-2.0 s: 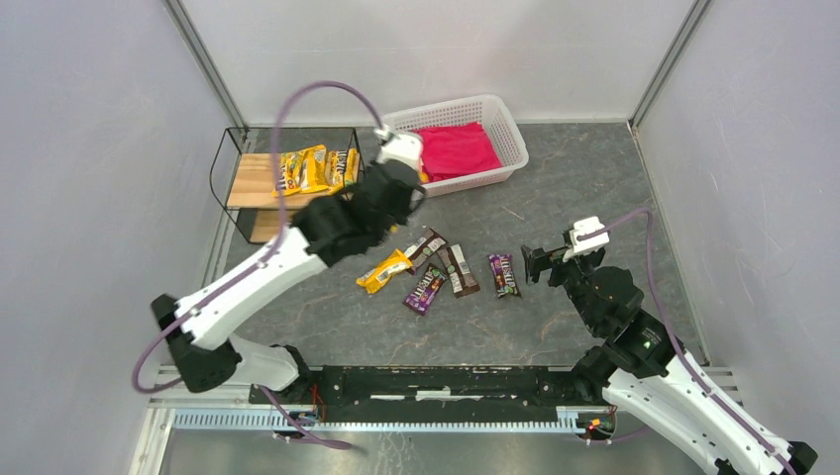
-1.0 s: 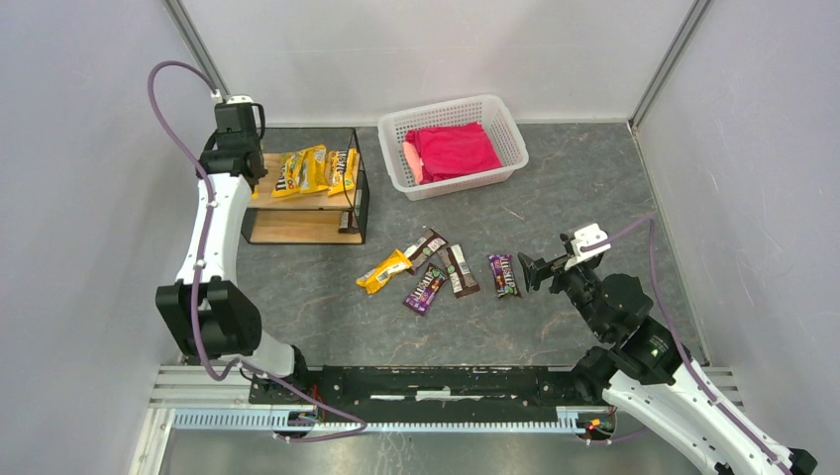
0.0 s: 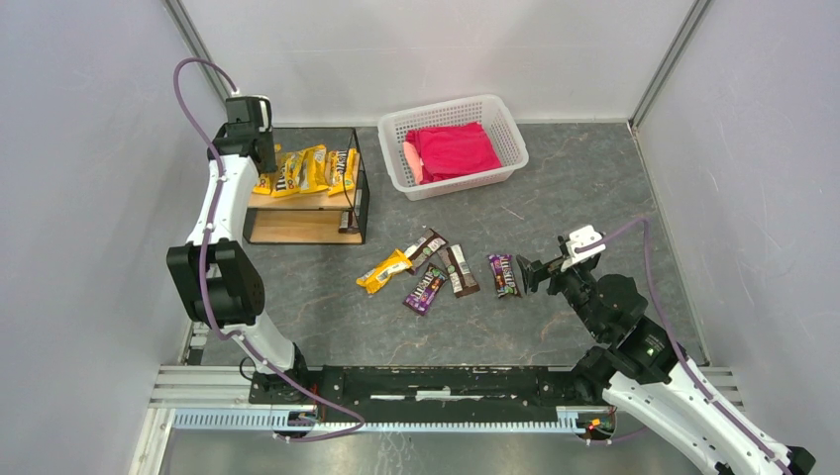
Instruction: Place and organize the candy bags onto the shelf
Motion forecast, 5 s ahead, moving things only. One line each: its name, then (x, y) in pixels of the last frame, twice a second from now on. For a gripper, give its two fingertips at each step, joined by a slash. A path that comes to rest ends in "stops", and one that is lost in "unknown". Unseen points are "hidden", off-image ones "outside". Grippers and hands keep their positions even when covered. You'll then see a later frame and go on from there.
robot's left gripper: (253, 167)/(264, 167) (257, 168)/(268, 168) (260, 172)/(274, 171) (258, 174)/(278, 172) (263, 174)/(279, 172) (256, 171)/(282, 169) (245, 152)/(280, 146) (392, 199)/(424, 215) (401, 255)/(430, 273) (374, 265)/(403, 280) (372, 275)/(399, 289)

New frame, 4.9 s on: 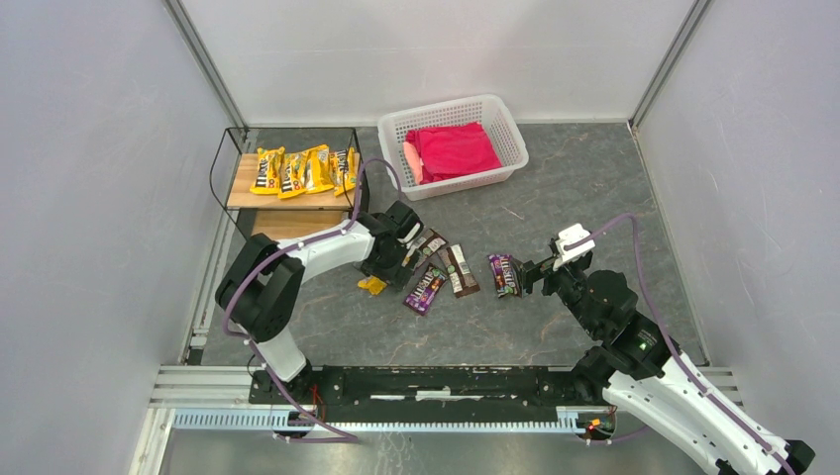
yellow candy bag: (386, 272) (390, 271) (391, 265) (391, 257) (389, 238) (365, 189) hidden (268, 167) (268, 167) hidden hidden
robot's left gripper: (371, 274)/(398, 288) (374, 274)/(402, 285) (377, 275)/(399, 283) (382, 275)/(393, 279) (380, 241)/(390, 244) (321, 175)/(330, 176) (238, 157)/(247, 158) (226, 164)/(234, 164) (234, 166)/(252, 165) (224, 182)/(247, 177) (223, 189)/(241, 184)

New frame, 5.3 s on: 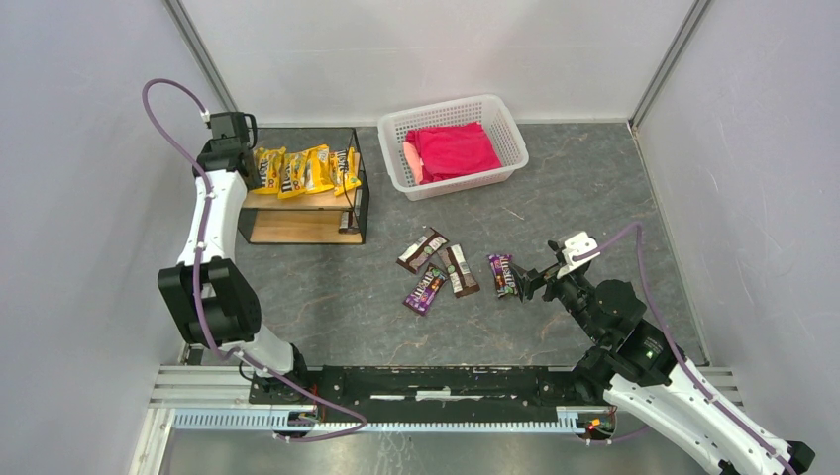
purple candy bag: (425, 289) (425, 289) (425, 289) (425, 289) (425, 289) (425, 289) (425, 289) (425, 289) (425, 289) (423, 290) (407, 293)
robot's left gripper: (229, 190)/(245, 186) (232, 189)/(242, 187) (237, 187)/(238, 187) (245, 184)/(245, 184) (233, 189)/(250, 184) (271, 201)/(304, 187) (413, 281)/(444, 288) (422, 282)/(456, 294) (407, 288)/(437, 297) (414, 293)/(431, 298) (404, 297)/(416, 300)

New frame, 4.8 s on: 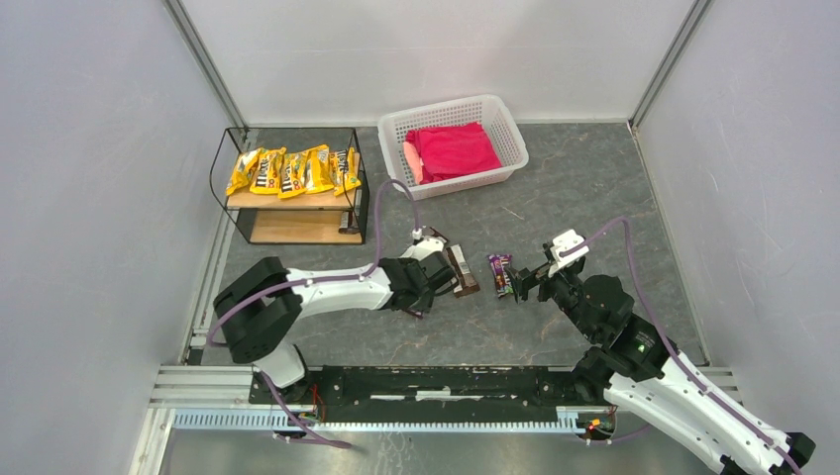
purple candy bag: (421, 291) (390, 294) (345, 271) (324, 250) (325, 240) (325, 248) (325, 249) (325, 249) (325, 249) (328, 242) (330, 222)
robot's left gripper: (409, 296)/(423, 300) (387, 302)/(400, 302) (336, 280)/(347, 274) (313, 263)/(323, 257) (310, 247)/(320, 242) (305, 237)/(330, 226) (309, 263)/(334, 244) (328, 294)/(334, 275) (319, 281)/(318, 269) (323, 268)/(323, 268) (322, 243)/(322, 243)

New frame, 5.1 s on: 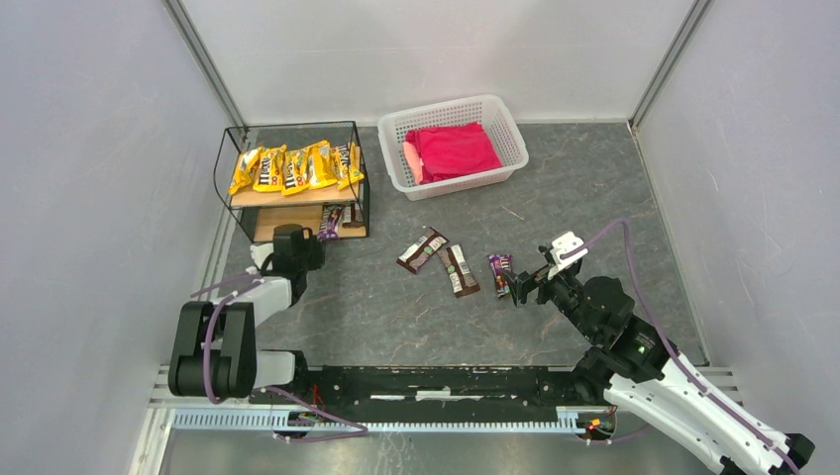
purple candy bag: (504, 274) (504, 274) (504, 274) (504, 274) (504, 274) (504, 274) hidden (504, 274) hidden hidden (392, 253)
robot's left gripper: (322, 239)/(322, 239) (330, 224)/(330, 224) (330, 233)/(325, 216) (332, 256)/(332, 229) (410, 275)/(432, 263) (493, 278)/(521, 295) (508, 282)/(529, 303) (502, 284)/(513, 299) (502, 287)/(503, 288) (471, 267)/(472, 268) (385, 247)/(385, 246)
robot's right gripper: (502, 269)/(537, 247) (502, 270)/(537, 247) (501, 269)/(537, 247) (503, 269)/(538, 247) (501, 270)/(535, 248) (532, 247)/(574, 228) (542, 245)/(586, 229) (540, 246)/(584, 229) (538, 247)/(581, 230) (539, 246)/(582, 230) (531, 249)/(573, 231)

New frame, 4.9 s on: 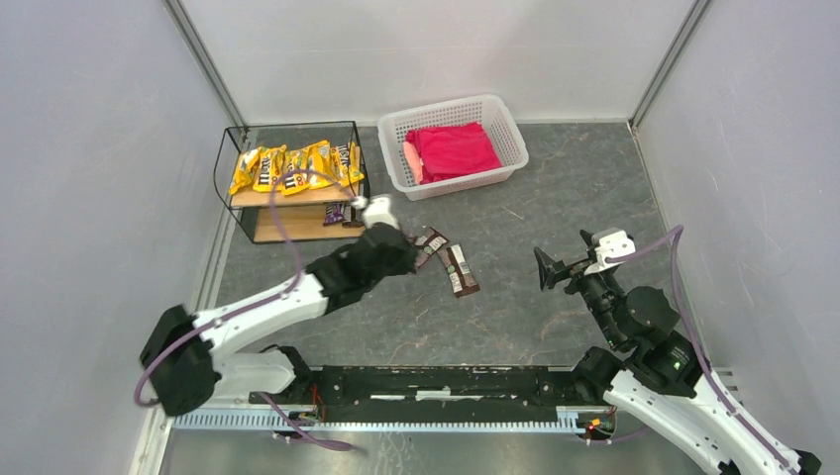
purple candy bag: (411, 255) (338, 248) (311, 243) (309, 240) (312, 243) (312, 244) (312, 243) (309, 232) (304, 212) (312, 211) (314, 209)
robot's left gripper: (415, 251)/(416, 251) (327, 238)/(328, 237) (298, 244)/(298, 243) (299, 243)/(299, 231) (298, 250)/(299, 223) (314, 276)/(314, 256) (316, 267)/(315, 258) (313, 253)/(313, 253) (307, 223)/(307, 223) stops
robot's right gripper: (535, 247)/(578, 230) (527, 251)/(568, 232) (526, 252)/(567, 233) (525, 253)/(566, 235) (525, 254)/(566, 235) (525, 255)/(566, 236) (523, 256)/(564, 237) (522, 256)/(562, 237) stops

